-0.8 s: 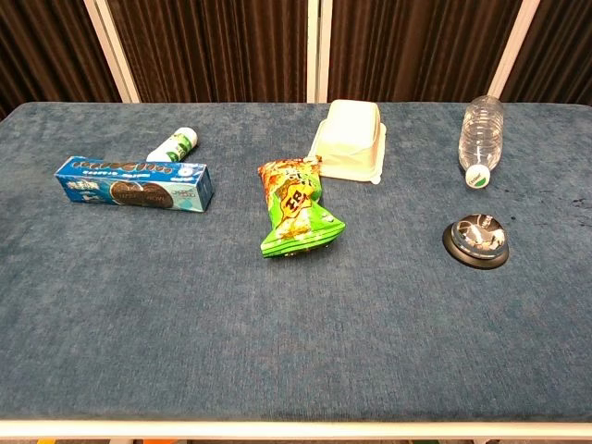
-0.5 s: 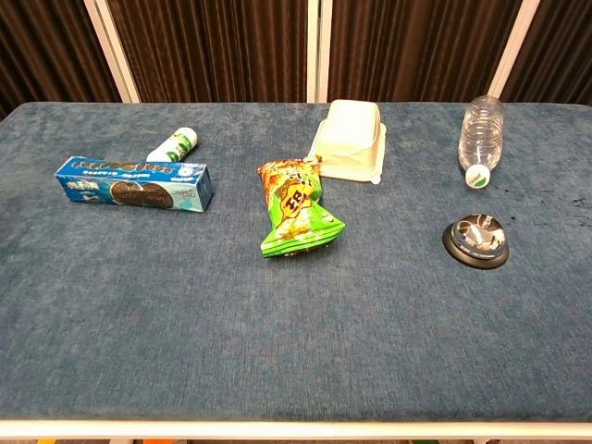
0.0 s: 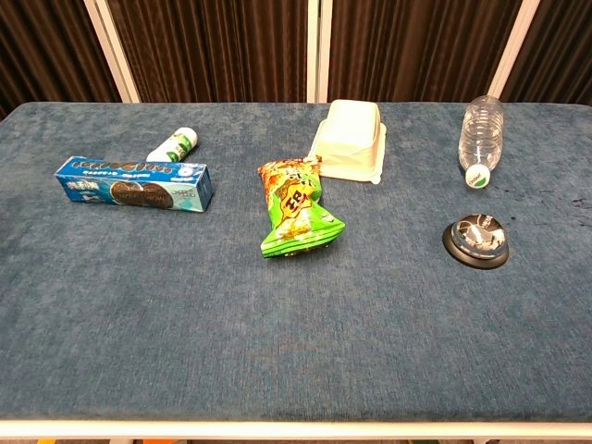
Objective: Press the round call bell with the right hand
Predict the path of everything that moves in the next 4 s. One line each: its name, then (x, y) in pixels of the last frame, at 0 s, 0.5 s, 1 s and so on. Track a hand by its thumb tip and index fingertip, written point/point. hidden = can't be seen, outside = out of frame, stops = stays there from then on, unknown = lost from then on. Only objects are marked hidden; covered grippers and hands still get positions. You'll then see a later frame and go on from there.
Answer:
right robot hand: outside outside (586, 238)/(527, 194) (557, 241)/(501, 202) (540, 256)/(484, 214) (541, 253)/(485, 212) (543, 239)/(487, 198) outside outside

